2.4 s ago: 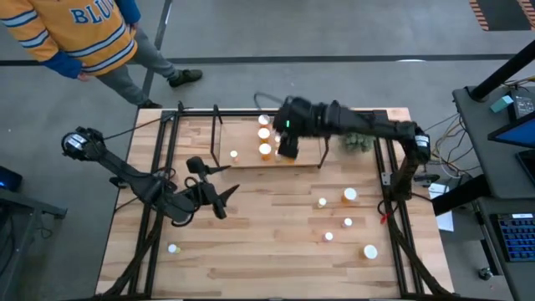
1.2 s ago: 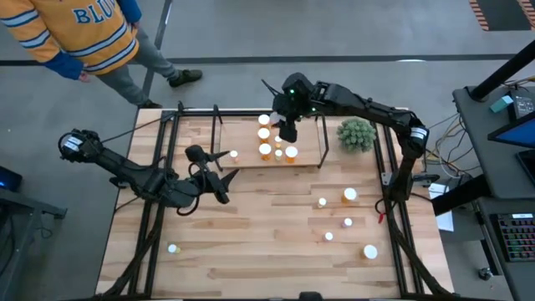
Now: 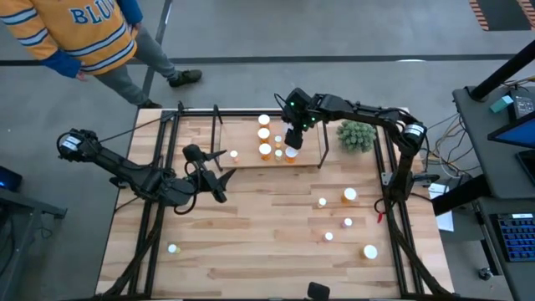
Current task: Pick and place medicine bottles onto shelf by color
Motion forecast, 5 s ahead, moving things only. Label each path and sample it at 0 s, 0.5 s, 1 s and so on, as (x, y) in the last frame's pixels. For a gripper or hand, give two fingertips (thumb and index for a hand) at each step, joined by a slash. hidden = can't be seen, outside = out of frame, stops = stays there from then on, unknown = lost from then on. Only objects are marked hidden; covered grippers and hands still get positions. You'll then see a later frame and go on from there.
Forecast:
hand on the left: (84, 74)/(86, 79) (87, 68)/(90, 73) (109, 57)/(111, 61) (134, 39)/(137, 44) (154, 37)/(157, 39) outside outside outside outside outside outside
hand on the right: (135, 26)/(137, 31) (143, 24)/(145, 29) (158, 15)/(159, 19) (175, 4)/(176, 7) outside outside outside outside outside outside outside
robot's left gripper: (227, 151)/(235, 167) (227, 151)/(235, 167) (227, 151)/(235, 167) (227, 151)/(235, 167) (227, 151)/(236, 167) (227, 151)/(236, 167) (228, 152)/(237, 169) (235, 158)/(243, 174) (240, 162)/(248, 178) (252, 206)/(254, 220) (176, 246)/(188, 257)
robot's right gripper: (285, 135)/(288, 127) (286, 137)/(290, 128) (285, 135)/(289, 126) (286, 137)/(290, 128) (285, 137)/(290, 127) (287, 138)/(290, 128) (286, 180)/(286, 167) (294, 194)/(293, 180) (307, 190)/(306, 176) (312, 192)/(310, 178) (312, 193)/(310, 179)

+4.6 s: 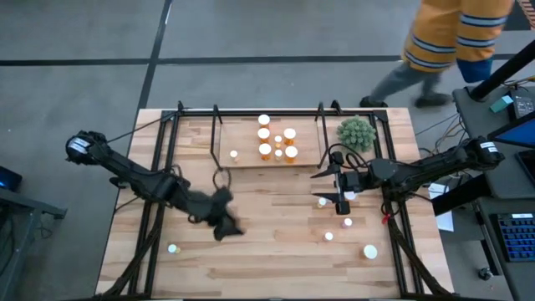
small green medicine bottle with white cap: (174, 249) (174, 249) hidden hidden hidden (250, 213) (248, 186) hidden hidden hidden hidden
robot's left gripper: (241, 224)/(244, 235) (173, 248)/(184, 259) (167, 247)/(177, 258) (170, 250)/(174, 255) (200, 250)/(202, 255) (240, 214)/(241, 220) (247, 187)/(247, 192) (239, 145)/(240, 151) (243, 144)/(242, 149) (244, 149)/(244, 154) (245, 153)/(245, 158)

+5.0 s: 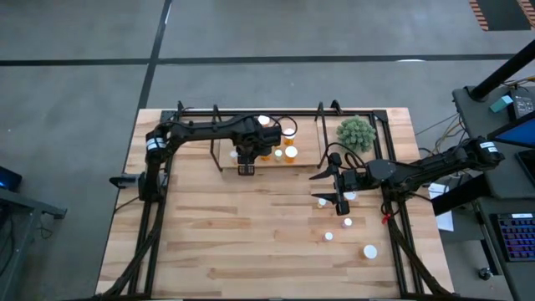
robot's left gripper: (245, 153)/(245, 158) (247, 153)/(247, 157) (246, 153)/(245, 157) (245, 152)/(245, 157) (245, 151)/(245, 158) (244, 147)/(244, 155) (253, 161)/(254, 170) (252, 169)/(253, 178) (251, 152)/(252, 159) (250, 151)/(250, 151) (249, 151)/(249, 151)
robot's right gripper: (311, 194)/(309, 180) (311, 194)/(309, 180) (311, 194)/(309, 180) (311, 194)/(309, 180) (311, 194)/(309, 180) (312, 194)/(309, 180) (311, 195)/(309, 181) (309, 188)/(308, 174) (297, 173)/(299, 160) (294, 168)/(297, 155) (294, 168)/(296, 155)

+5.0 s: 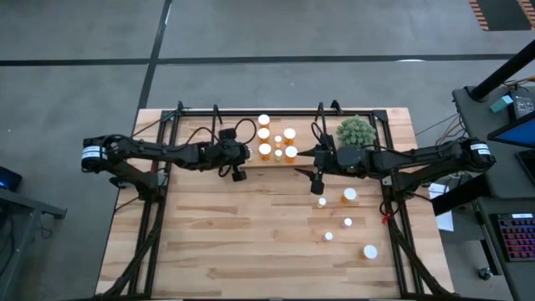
robot's left gripper: (249, 151)/(249, 151) (249, 149)/(249, 149) (247, 147)/(247, 147) (238, 143)/(238, 143) (225, 141)/(225, 142) (215, 142)/(215, 142) (213, 141)/(213, 141) stops
robot's right gripper: (294, 168)/(296, 155) (294, 168)/(296, 155) (286, 163)/(289, 151) (273, 153)/(276, 141) (251, 152)/(253, 139) (233, 156)/(234, 143) (228, 158)/(230, 146) (232, 159)/(234, 146) stops

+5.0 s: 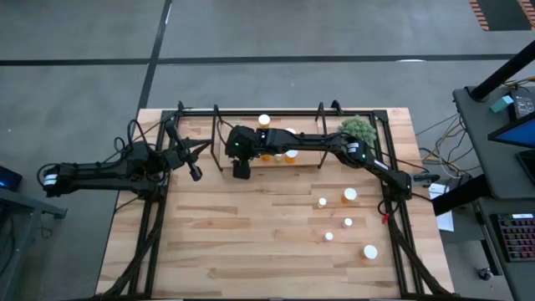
small pink medicine bottle with white cap: hidden hidden (242, 133) hidden hidden hidden hidden hidden hidden (278, 129) (278, 129)
robot's right gripper: (232, 160)/(233, 150) (232, 157)/(233, 152) (240, 132)/(242, 127) (273, 120)/(276, 116) (275, 123)/(278, 120) (274, 127)/(278, 123) (274, 129)/(279, 124) (274, 126)/(279, 121) (269, 145)/(272, 138) (282, 188)/(282, 181) (280, 186)/(281, 179)

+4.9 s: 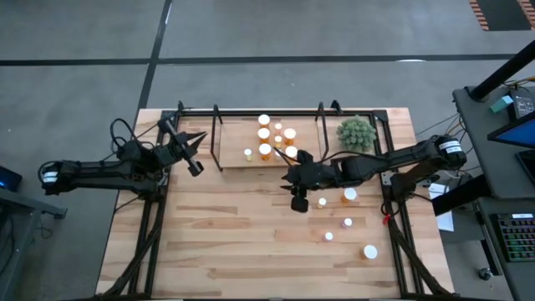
robot's right gripper: (280, 186)/(281, 180) (300, 195)/(302, 191) (325, 201)/(328, 199) (321, 209)/(331, 199) (318, 207)/(327, 197) (319, 206)/(324, 200) (317, 205)/(321, 201) (296, 201)/(299, 197) (274, 136)/(276, 131) (288, 112)/(290, 108) (286, 118)/(289, 114)

